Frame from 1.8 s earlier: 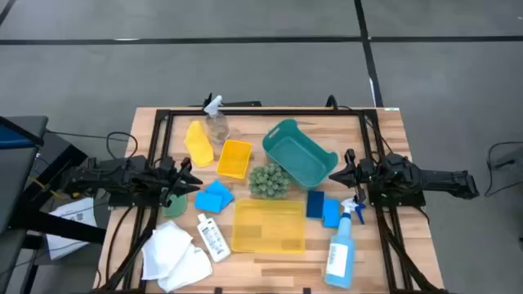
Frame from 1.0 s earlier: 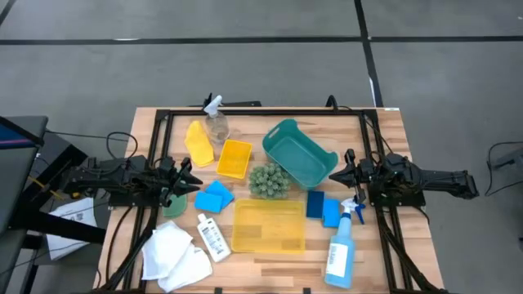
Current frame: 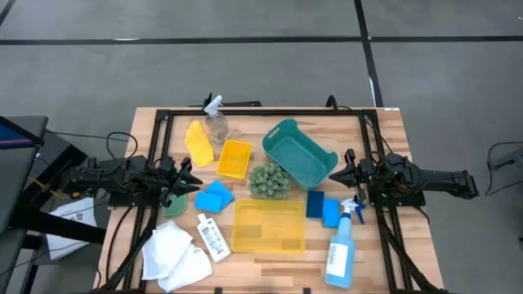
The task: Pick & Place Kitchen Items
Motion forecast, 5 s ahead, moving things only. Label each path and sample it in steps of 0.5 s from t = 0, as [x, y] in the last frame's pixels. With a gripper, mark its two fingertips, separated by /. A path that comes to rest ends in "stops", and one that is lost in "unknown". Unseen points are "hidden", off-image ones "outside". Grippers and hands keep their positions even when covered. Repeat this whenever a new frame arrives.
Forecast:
robot's left gripper: [203, 184]/[200, 188] [203, 184]/[200, 188] [203, 184]/[200, 188] [189, 174]/[186, 179] [175, 166]/[172, 173] [176, 156]/[174, 165] [197, 155]/[196, 177] [189, 175]/[184, 196] [183, 182]/[176, 203] [188, 169]/[182, 190] [188, 168]/[182, 190]
robot's right gripper: [329, 176]/[329, 176] [329, 176]/[329, 176] [329, 175]/[329, 175] [336, 168]/[336, 168] [343, 176]/[342, 175] [347, 174]/[342, 162] [349, 164]/[345, 153] [331, 168]/[328, 158] [318, 183]/[323, 175] [329, 210]/[341, 205] [342, 223]/[357, 222]

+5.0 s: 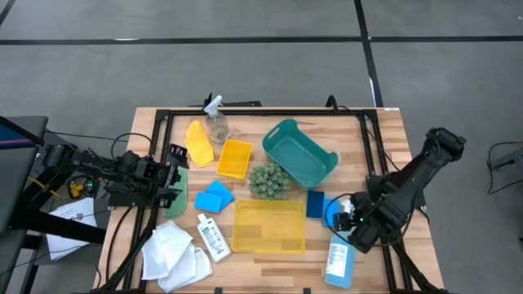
blue spray bottle: [342, 247] [342, 247] [342, 247] [342, 247] [342, 247] [346, 249] [348, 248] [345, 243] [341, 237] [337, 230] [337, 225]
robot's right gripper: [342, 223]/[357, 222] [344, 216]/[360, 216] [338, 217]/[353, 218] [337, 218]/[351, 219] [336, 214]/[348, 215] [339, 214]/[346, 215] [338, 214]/[344, 214] [337, 206]/[342, 205] [335, 207]/[340, 205] [336, 208]/[339, 204] [340, 211]/[342, 206]

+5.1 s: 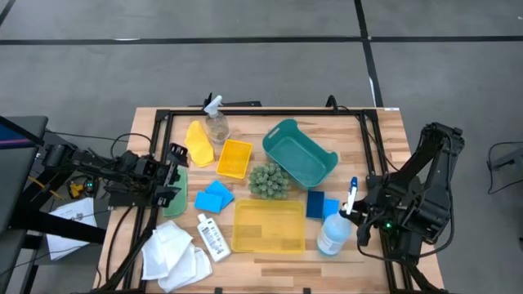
blue spray bottle: [337, 225] [342, 229] [334, 221] [322, 212] [303, 212] [294, 212] [290, 212] [290, 212] [289, 210] stops
robot's left gripper: [187, 167]/[180, 188] [191, 163]/[185, 184] [192, 164]/[186, 185] [192, 164]/[186, 185] [192, 164]/[186, 185] stops
robot's right gripper: [340, 211]/[343, 206] [345, 218]/[346, 211] [341, 222]/[342, 213] [329, 216]/[330, 207] [307, 216]/[307, 207] [296, 215]/[295, 207] [291, 211]/[291, 203] [289, 210]/[290, 202] [289, 207]/[289, 200] [289, 208]/[290, 201] [288, 205]/[290, 190]

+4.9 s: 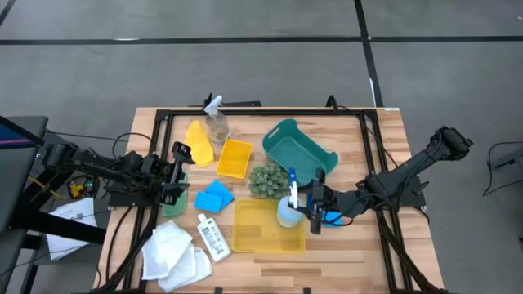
robot's right gripper: [288, 205]/[290, 191] [289, 205]/[291, 190] [300, 207]/[301, 191] [314, 206]/[316, 191] [318, 193]/[322, 181] [331, 193]/[339, 185] [339, 209]/[346, 205] [340, 214]/[347, 212] [338, 218]/[344, 216] [336, 219]/[341, 218] [340, 220]/[341, 220]

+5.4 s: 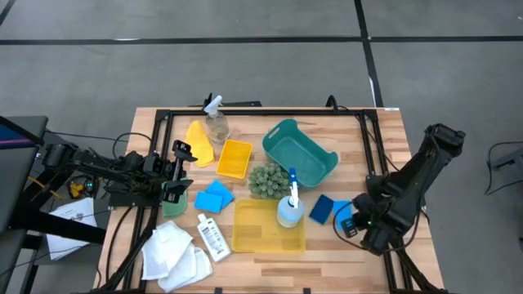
two-tone blue sponge: [343, 216] hidden hidden [366, 228] [370, 231] [370, 232] [369, 230] [369, 230] [358, 227] [338, 225] [326, 225]
robot's right gripper: [353, 219]/[353, 219] [368, 219]/[368, 219] [368, 221]/[368, 221] [371, 224]/[371, 224] [364, 230]/[368, 225] [357, 236]/[364, 230] [363, 239]/[370, 235] [365, 236]/[367, 235] [356, 235]/[356, 235] [336, 232]/[336, 232] [326, 229]/[326, 229]

